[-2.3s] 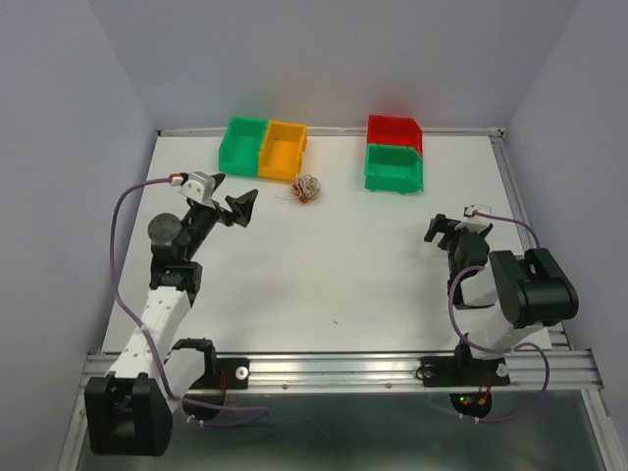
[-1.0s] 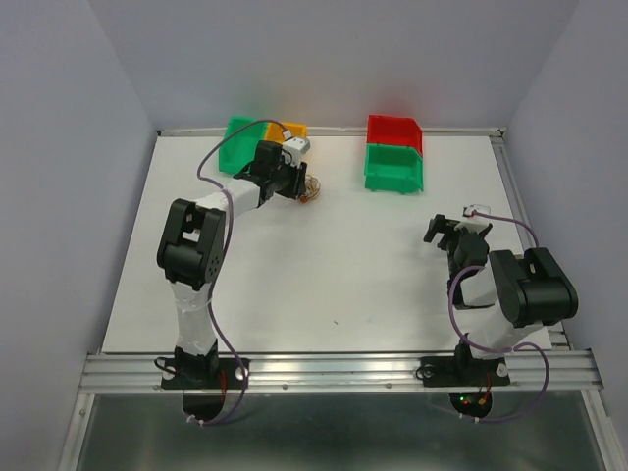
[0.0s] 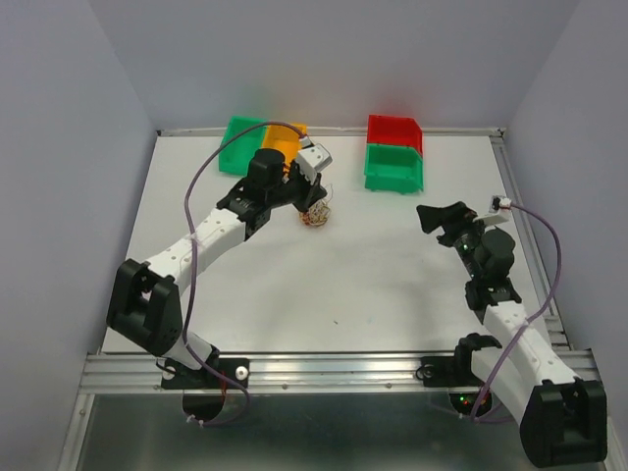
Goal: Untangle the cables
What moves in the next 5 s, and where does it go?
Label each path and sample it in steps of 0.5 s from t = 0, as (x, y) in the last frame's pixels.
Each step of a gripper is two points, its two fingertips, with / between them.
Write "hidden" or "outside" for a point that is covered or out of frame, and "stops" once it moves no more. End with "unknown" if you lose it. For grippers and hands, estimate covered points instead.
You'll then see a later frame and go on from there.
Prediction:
white cable: (317, 208) (336, 211) (340, 198) (329, 181) (319, 183) (329, 218) (334, 241) (330, 249) (330, 252) (332, 255) (332, 243)
white cable: (316, 211) (334, 226) (339, 232) (345, 230) (353, 229) (352, 228) (348, 238) (348, 251) (350, 252) (351, 255) (352, 232)
black cable: (315, 213) (333, 229) (339, 235) (345, 234) (354, 233) (353, 231) (348, 241) (347, 254) (349, 256) (350, 257) (351, 236)
red cable: (312, 215) (330, 231) (336, 236) (342, 235) (352, 235) (351, 233) (346, 243) (345, 256) (347, 257) (348, 258) (348, 238)
yellow cable: (315, 216) (333, 232) (339, 238) (345, 236) (354, 235) (353, 233) (349, 243) (349, 256) (351, 258) (353, 259) (353, 240)
brown cable: (317, 214) (335, 230) (341, 235) (347, 234) (356, 233) (355, 231) (350, 241) (350, 254) (352, 256) (353, 257) (355, 237)
robot's left gripper: (326, 192)/(326, 192) (343, 174)/(343, 174) (345, 169)/(345, 169) (310, 128)/(310, 128) (255, 108)/(255, 108) (324, 183)/(337, 200) (341, 201)/(351, 227) (337, 206)/(347, 231) (345, 233)/(348, 258) (350, 262)/(350, 262) (345, 237)/(345, 237)
robot's right gripper: (416, 207)/(435, 215) (369, 232)/(386, 225) (337, 228)/(354, 217) (346, 223)/(347, 223) (357, 203)/(357, 203) (348, 203)/(349, 202) (344, 216)/(344, 215) (346, 220)/(362, 212) (361, 241)/(380, 236) (369, 244)/(388, 241) (354, 251)/(369, 241)

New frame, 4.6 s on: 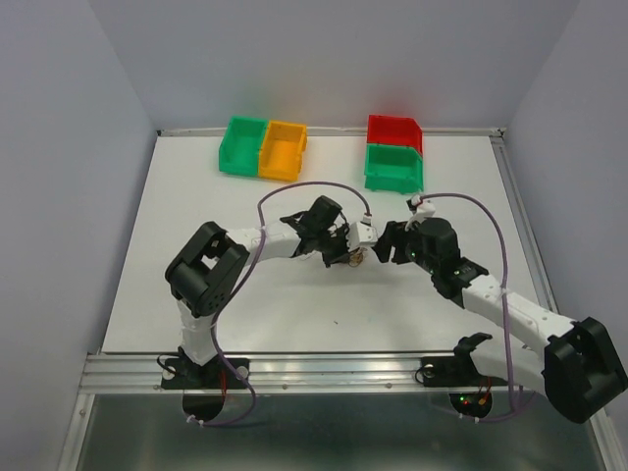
white cable: (332, 255) (332, 240) (328, 243) (320, 201) (305, 179) (312, 197) (332, 218) (339, 227) (323, 202) (312, 215) (299, 233)
white cable: (351, 253) (352, 227) (345, 232) (319, 196) (292, 173) (313, 193) (333, 214) (341, 223) (321, 195) (281, 173) (257, 217)
black cable: (350, 255) (351, 232) (341, 241) (327, 214) (320, 205) (310, 220) (322, 241) (326, 249) (324, 247) (280, 237) (293, 239)
red cable: (348, 256) (348, 234) (339, 242) (316, 212) (297, 199) (306, 217) (321, 237) (326, 246) (321, 229) (294, 208) (315, 240)
yellow cable: (353, 257) (353, 235) (344, 244) (335, 218) (319, 207) (313, 219) (328, 239) (334, 249) (340, 232) (368, 210) (417, 232)
brown cable: (353, 255) (355, 233) (348, 242) (370, 217) (383, 217) (328, 239) (336, 244) (339, 246) (337, 237) (375, 231) (408, 255)
robot's left gripper: (349, 260)/(349, 260) (346, 240)/(346, 240) (346, 247)/(346, 247) (317, 211)/(317, 211) (277, 170)/(277, 170) (316, 205)/(316, 205) (334, 226)/(334, 226) (338, 230)/(338, 230) (321, 206)/(321, 206) (252, 164)/(252, 164) (205, 156)/(242, 156)
robot's right gripper: (370, 244)/(388, 241) (349, 252)/(364, 239) (349, 247)/(355, 239) (385, 216)/(385, 216) (435, 218)/(445, 224) (364, 240)/(389, 230) (339, 267)/(352, 251) (324, 271)/(335, 255) (336, 240)/(336, 240) (403, 210)/(403, 210) (456, 229)/(468, 238)

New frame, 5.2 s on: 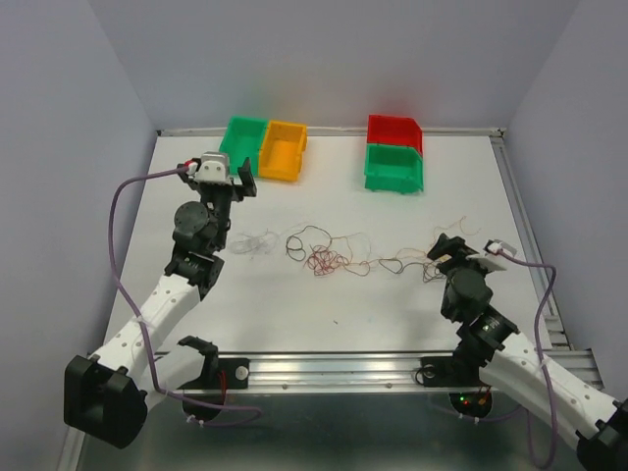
white cable: (294, 238) (294, 238) (294, 238) (294, 238) (294, 238) (295, 231) (282, 171) (223, 58) (268, 94) (264, 122) (282, 106)
white cable: (251, 243) (251, 243) (251, 243) (251, 243) (251, 243) (252, 241) (257, 227) (275, 209) stops
brown cable: (417, 268) (417, 268) (417, 268) (417, 268) (417, 268) (416, 267) (411, 264) (404, 259) stops
robot's left gripper: (210, 155)/(247, 158) (306, 187)/(325, 215) (301, 210)/(317, 236) (245, 206)/(266, 229) (262, 221)/(275, 239) (270, 241)/(270, 241) (258, 133)/(258, 133) (207, 35)/(207, 35) (238, 66)/(238, 66) (252, 71)/(252, 71) (253, 74)/(253, 74)
robot's right gripper: (443, 233)/(468, 247) (388, 237)/(418, 239) (373, 249)/(401, 246) (373, 247)/(402, 244) (373, 249)/(401, 245) (375, 245)/(404, 242) (359, 242)/(385, 231) (344, 243)/(367, 227) (343, 243)/(366, 227) (349, 238)/(374, 223) (351, 237)/(377, 222)

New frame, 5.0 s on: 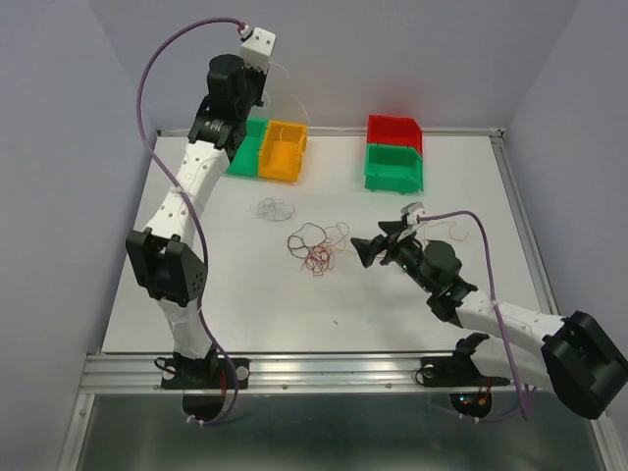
white cable: (283, 103) (278, 124) (280, 135) (282, 146) (278, 141) (277, 136) (275, 140) (278, 143) (281, 151) stops
robot's left gripper: (253, 75)/(253, 75) (252, 78)/(252, 78) (266, 107)/(266, 107) (283, 132)/(283, 132) (261, 142)/(261, 142) (259, 132)/(259, 132) (246, 134)/(246, 134) (270, 126)/(270, 126) (276, 151)/(276, 151) (267, 146)/(283, 151) (275, 170)/(294, 191)

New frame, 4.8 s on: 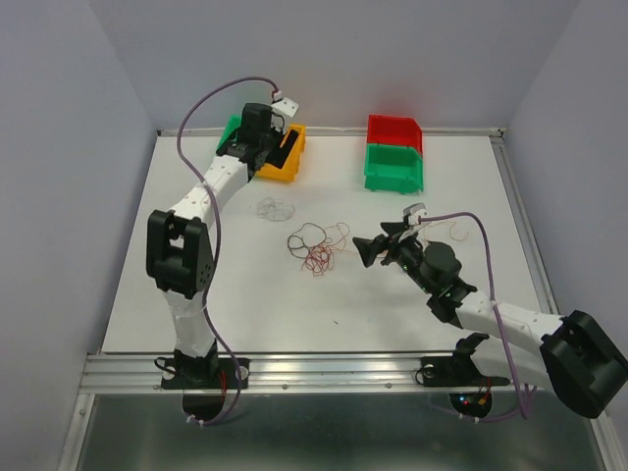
white cable: (275, 209) (275, 209) (275, 209) (267, 204) (270, 147) (282, 157) stops
black cable: (306, 240) (306, 240) (306, 240) (306, 240) (306, 240) (306, 240) (306, 240) (306, 240) (302, 235) (292, 221) (260, 185)
red cable: (322, 253) (322, 253) (322, 253) (322, 253) (322, 253) (322, 253) (322, 253) (322, 253) (319, 251) (313, 244) (272, 217)
yellow cable: (427, 239) (427, 239) (427, 239) (427, 239) (427, 239) (427, 239) (427, 239) (427, 239) (426, 239) (423, 239) (375, 231)
brown cable: (404, 259) (404, 259) (404, 259) (404, 259) (404, 259) (404, 259) (404, 259) (404, 259) (404, 259) (404, 259) (358, 244)
robot's left gripper: (258, 141)/(282, 155) (279, 204)/(294, 229) (271, 200)/(286, 223) (273, 201)/(273, 201) (273, 116)/(273, 116) (281, 149)/(281, 149) (271, 151)/(293, 161) (309, 184)/(327, 207) (294, 219)/(306, 236) (299, 230)/(299, 230) (249, 152)/(249, 152)
robot's right gripper: (353, 236)/(379, 223) (354, 235)/(380, 222) (355, 237)/(381, 223) (355, 236)/(381, 223) (354, 239)/(380, 226) (354, 238)/(380, 225) (354, 241)/(380, 229) (360, 248)/(383, 241) (352, 251)/(374, 244) (355, 241)/(377, 234) (352, 237)/(375, 230)

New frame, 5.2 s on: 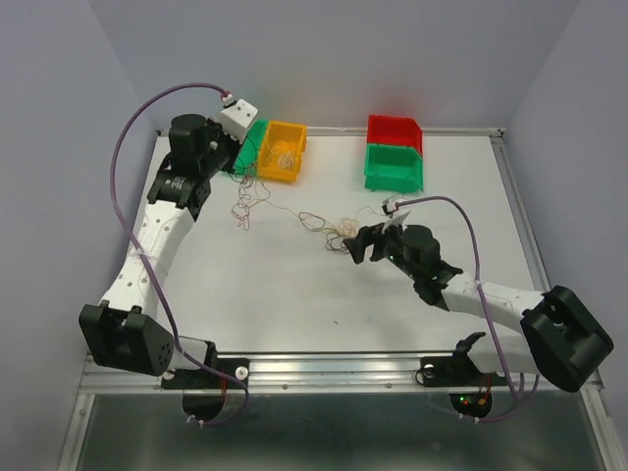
black cable: (242, 165) (266, 184) (281, 197) (271, 185) (211, 127) (231, 114) (249, 119) (246, 144) (245, 154) stops
red cable: (247, 200) (275, 218) (288, 235) (290, 241) (322, 233) (324, 229) (324, 229) (324, 229) (327, 218) (331, 203) (327, 198)
yellow cable: (343, 225) (333, 227) (332, 232) (330, 232) (321, 232) (320, 232) (320, 232) (320, 232) (327, 237) (336, 243) (334, 244)
brown cable: (328, 235) (323, 235) (326, 238) (322, 238) (313, 236) (315, 236) (315, 236) (315, 236) (325, 242) (337, 250) (337, 250)
robot's left gripper: (238, 143)/(238, 143) (269, 164)/(269, 164) (280, 178)/(280, 178) (273, 167)/(273, 167) (188, 105)/(188, 105) (210, 90)/(210, 90) (235, 121)/(235, 121) (221, 125)/(243, 130) (252, 149)/(276, 163) (298, 213)/(301, 243) (307, 219)/(305, 254)
robot's right gripper: (342, 239)/(367, 228) (315, 255)/(330, 233) (285, 239)/(291, 215) (296, 231)/(296, 231) (331, 218)/(331, 218) (333, 217)/(333, 217) (333, 217)/(333, 217) (331, 218)/(331, 218) (331, 215)/(331, 215) (329, 194)/(329, 194) (325, 189)/(325, 189)

